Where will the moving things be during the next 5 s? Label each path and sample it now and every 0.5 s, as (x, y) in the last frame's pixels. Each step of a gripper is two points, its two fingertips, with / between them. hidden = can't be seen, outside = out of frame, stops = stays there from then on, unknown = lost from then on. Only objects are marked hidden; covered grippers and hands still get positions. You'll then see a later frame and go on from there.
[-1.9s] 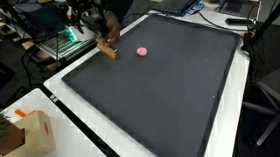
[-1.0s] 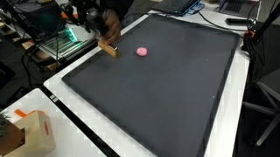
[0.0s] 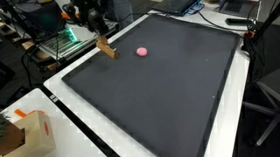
wooden roller: (106, 48) (106, 48) (115, 46) (125, 45) (134, 45) (138, 47) (138, 48) (140, 45) (145, 34) (148, 27) (145, 30)
gripper: (91, 32)/(101, 26) (91, 32)/(101, 26) (91, 32)/(101, 26) (104, 30)/(113, 24) (125, 33)/(132, 27) (127, 36)/(134, 30) (128, 37)/(135, 31) (131, 32)/(138, 27) (138, 16)/(145, 12) (144, 8)/(150, 7) (144, 10)/(149, 12)

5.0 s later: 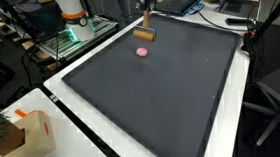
wooden roller: (145, 30) (149, 33) (152, 36) (152, 38) (152, 39) (151, 37) (150, 31) (144, 25) (134, 21) (131, 19) (129, 19)
gripper: (144, 10)/(149, 12) (149, 14)/(154, 15) (153, 18)/(157, 19) (154, 22)/(158, 22) (154, 23)/(158, 23) (153, 22)/(158, 21) (152, 15)/(157, 14) (141, 7)/(147, 5) (127, 1)/outside outside outside

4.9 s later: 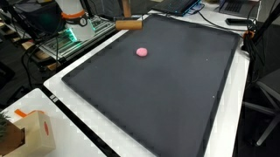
wooden roller: (128, 18) (134, 26) (138, 33) (140, 38) (140, 41) (140, 42) (141, 43) (143, 44) (143, 45) (143, 47) (143, 48)
gripper: outside (126, 5)/(127, 1) (138, 19)/(137, 15) (141, 27)/(139, 22) (140, 31)/(138, 26) (140, 32)/(139, 27) (141, 33)/(139, 28) (143, 34)/(142, 29) (143, 35)/(143, 30) (144, 36)/(144, 31) (144, 37)/(144, 32)

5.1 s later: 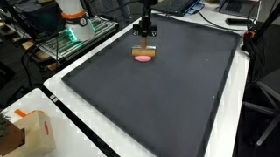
wooden roller: (143, 48) (143, 51) (141, 54) (141, 54) (142, 54) (143, 52) (146, 49) (148, 48) (150, 47) (152, 47) (153, 47)
pink dough: (143, 57) (143, 58) (142, 60) (142, 60) (143, 60) (144, 58) (146, 54) (149, 53) (151, 52) (152, 53) (153, 53)
gripper: (144, 37)/(144, 32) (142, 39)/(143, 34) (139, 42)/(140, 37) (137, 44)/(138, 39) (139, 43)/(139, 38) (146, 39)/(143, 34) (148, 38)/(146, 32) (151, 37)/(148, 32) (153, 36)/(150, 31) (154, 32)/(151, 27) (154, 34)/(151, 28)

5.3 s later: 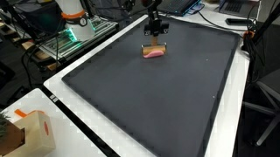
wooden roller: (154, 47) (152, 49) (145, 51) (136, 50) (127, 50) (127, 43) (128, 38) (129, 37) (133, 36) (139, 37) (140, 46)
pink dough: (154, 54) (152, 55) (149, 56) (145, 57) (142, 57) stops
gripper: (156, 36)/(154, 30) (152, 39)/(150, 33) (142, 40)/(141, 34) (135, 40)/(135, 34) (126, 38)/(127, 33) (123, 31)/(123, 27) (128, 16)/(128, 13) (127, 19)/(127, 16) (130, 17)/(130, 13) (136, 18)/(136, 13) (136, 33)/(136, 26)

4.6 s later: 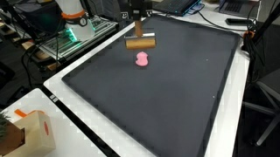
wooden roller: (140, 38) (140, 49) (139, 54) (138, 60) (136, 64) (137, 65) (138, 63) (139, 60) (140, 45) (139, 35) (139, 31)
gripper: (136, 21)/(136, 15) (136, 36)/(136, 28) (132, 50)/(134, 41) (129, 55)/(131, 46) (128, 60)/(130, 49) (128, 62)/(129, 51) (128, 62)/(129, 51) (132, 56)/(132, 45) (134, 34)/(133, 25) (135, 21)/(134, 15) (136, 16)/(135, 11)

